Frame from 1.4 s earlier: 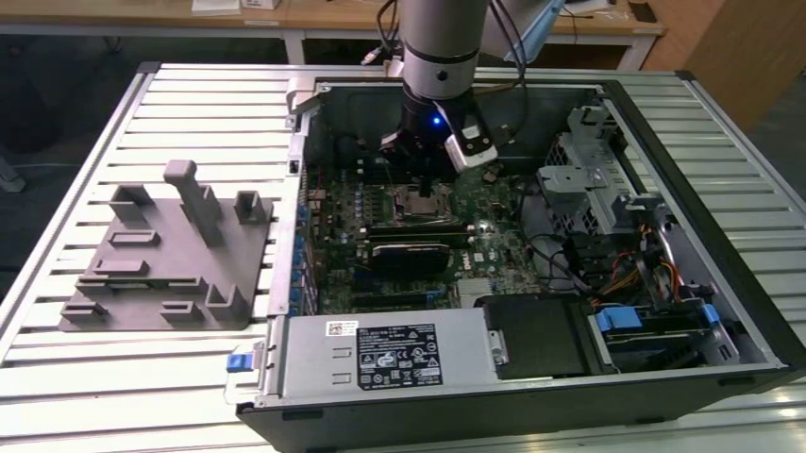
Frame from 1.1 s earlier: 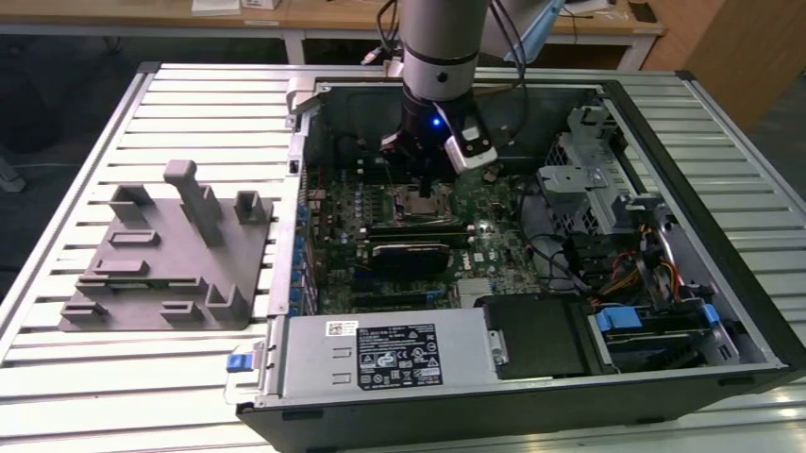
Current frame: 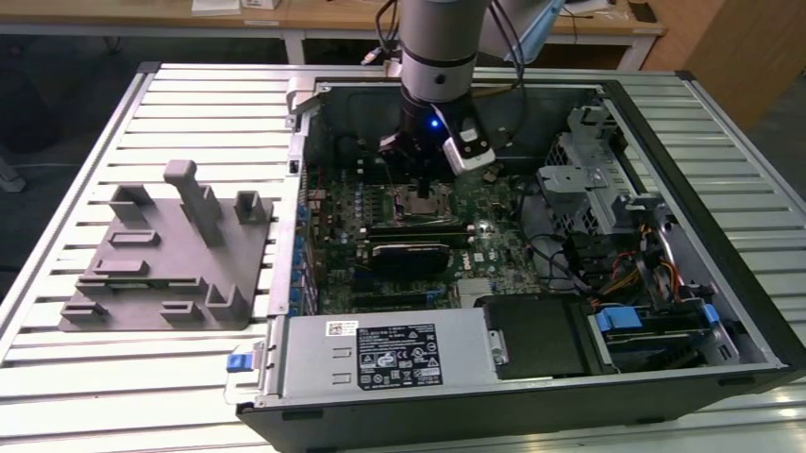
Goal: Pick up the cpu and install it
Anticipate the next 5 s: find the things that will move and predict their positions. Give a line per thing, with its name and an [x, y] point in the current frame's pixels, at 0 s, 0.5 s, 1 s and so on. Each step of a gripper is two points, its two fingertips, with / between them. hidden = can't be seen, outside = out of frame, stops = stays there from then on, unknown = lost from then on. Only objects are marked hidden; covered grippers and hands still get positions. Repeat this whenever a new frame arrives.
gripper: [423, 198]/[422, 198] [420, 198]/[419, 198] [419, 198]/[419, 198] [419, 198]/[419, 198] [417, 199]/[417, 199] [413, 200]/[413, 200] [409, 201]/[409, 201] [407, 202]/[406, 202] stops

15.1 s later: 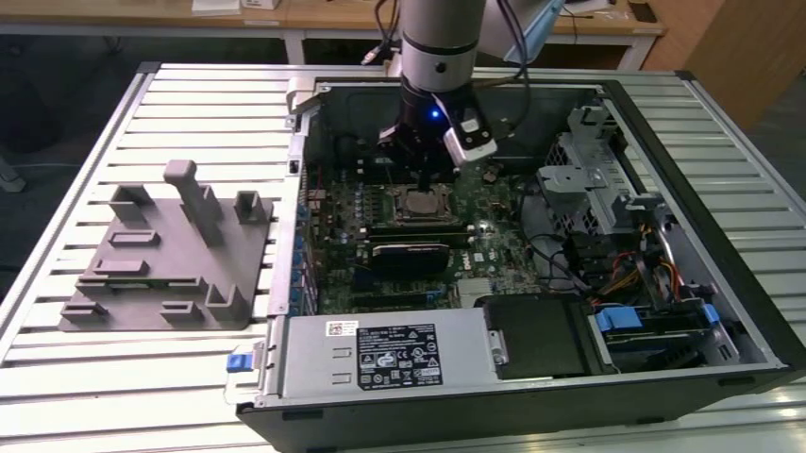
gripper: [423, 192]/[423, 192] [423, 189]/[423, 189] [424, 187]/[423, 187] [424, 186]/[423, 186] [424, 186]/[423, 186] [422, 186]/[421, 186] [416, 186]/[416, 186] [411, 186]/[410, 186] [406, 186]/[406, 186] [402, 187]/[401, 187] [397, 187]/[397, 187]

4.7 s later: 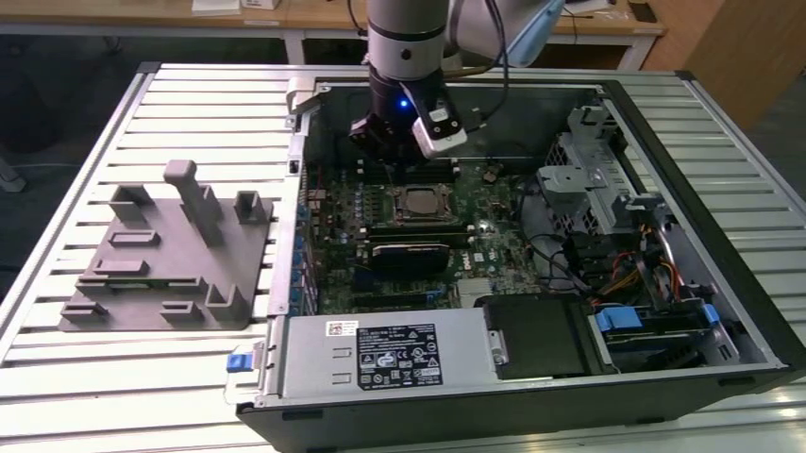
gripper: [400, 187]/[399, 187] [395, 187]/[395, 187] [391, 187]/[390, 187] [386, 186]/[386, 186] [384, 183]/[383, 183] [380, 180]/[379, 180] [376, 176]/[376, 176] [374, 171]/[374, 171] [374, 165]/[374, 165] stops

